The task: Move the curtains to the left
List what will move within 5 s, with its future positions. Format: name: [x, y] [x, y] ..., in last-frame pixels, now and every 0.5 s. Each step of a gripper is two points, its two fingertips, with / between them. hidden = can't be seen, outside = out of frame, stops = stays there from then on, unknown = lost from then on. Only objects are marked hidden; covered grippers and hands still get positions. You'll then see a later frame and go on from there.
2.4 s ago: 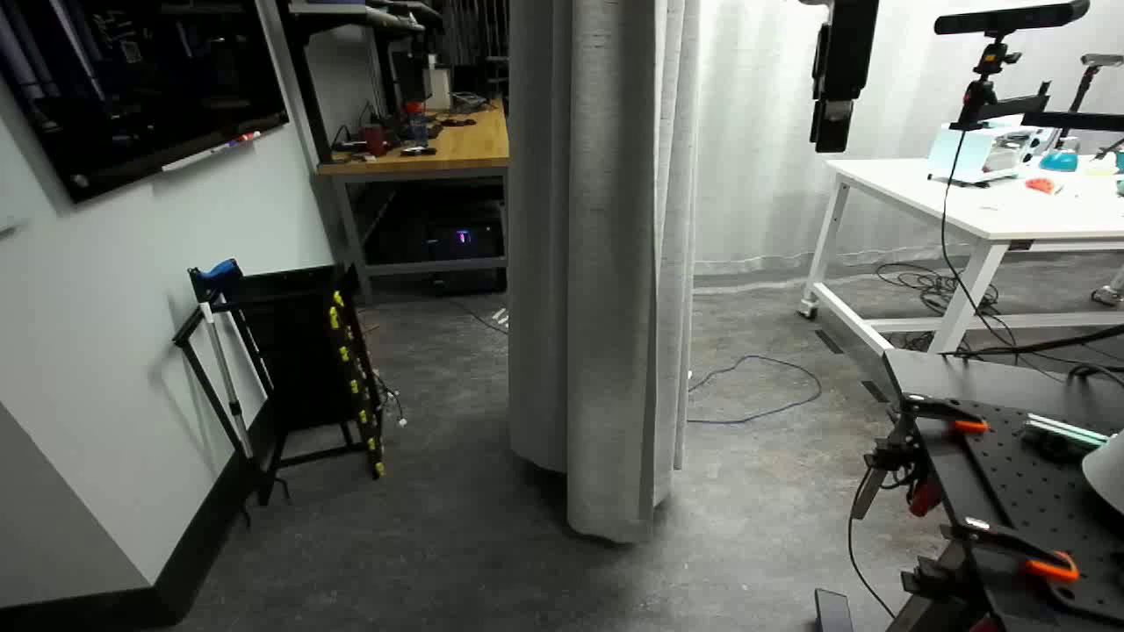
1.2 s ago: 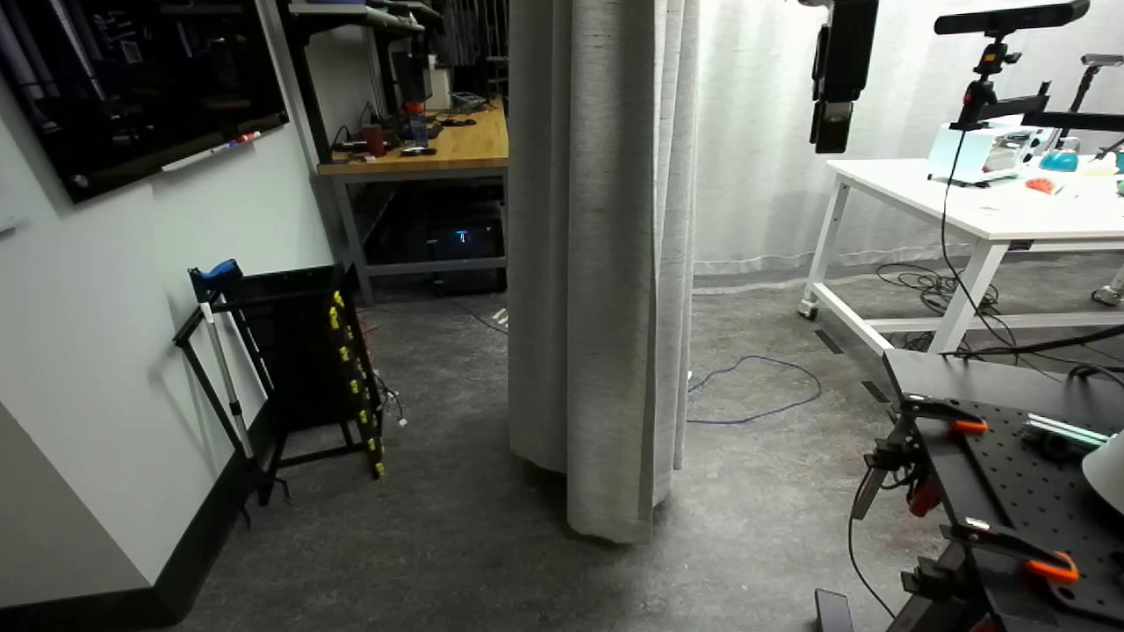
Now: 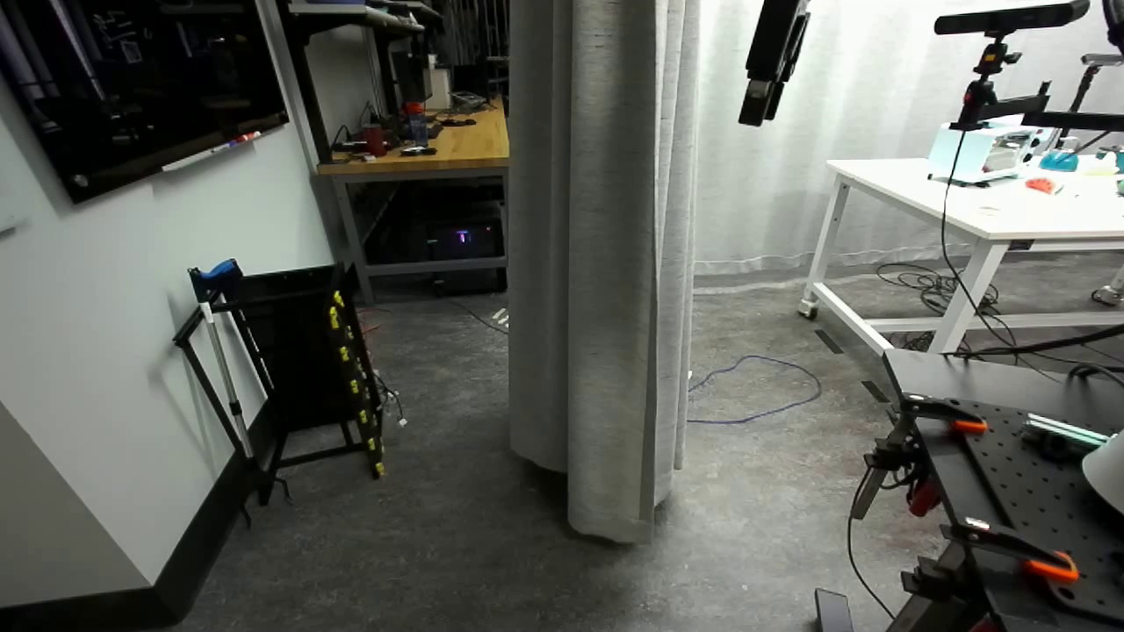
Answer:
black robot gripper: [750, 123]/[767, 118] [721, 93]/[745, 89] [692, 63]/[722, 60] [667, 57]/[697, 50] [662, 39]/[696, 33] [659, 16]/[693, 13] [653, 0]/[688, 0] outside outside outside outside

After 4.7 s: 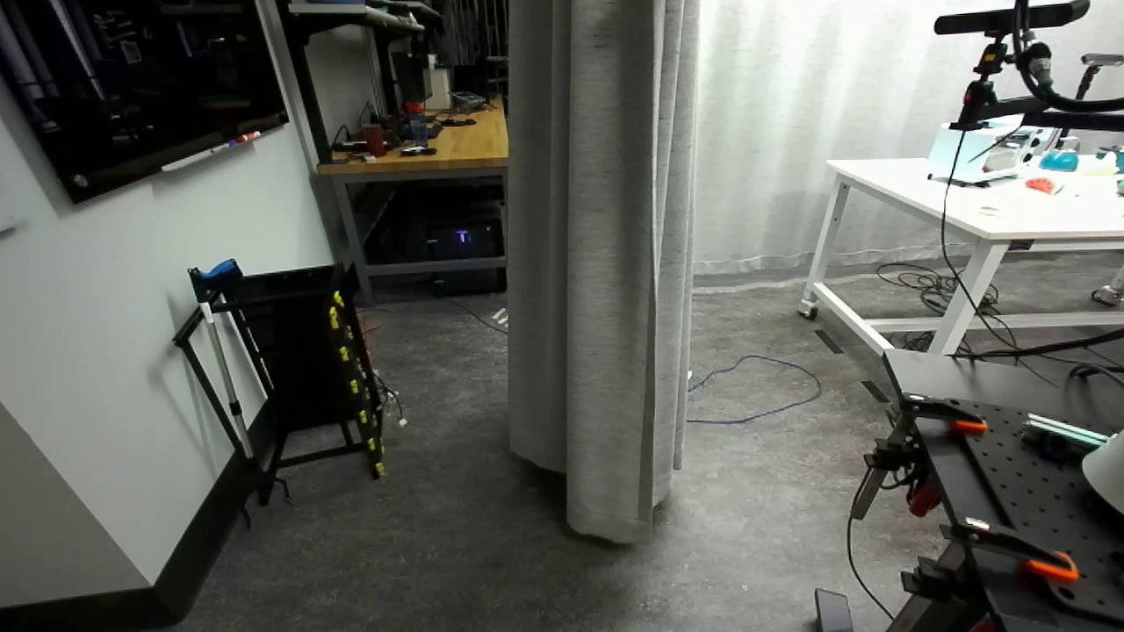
grey fabric curtain: [601, 256] [599, 255] [599, 260] [599, 266] [600, 271] [600, 276] [599, 276] [602, 278] [607, 281] [613, 284] [623, 286]

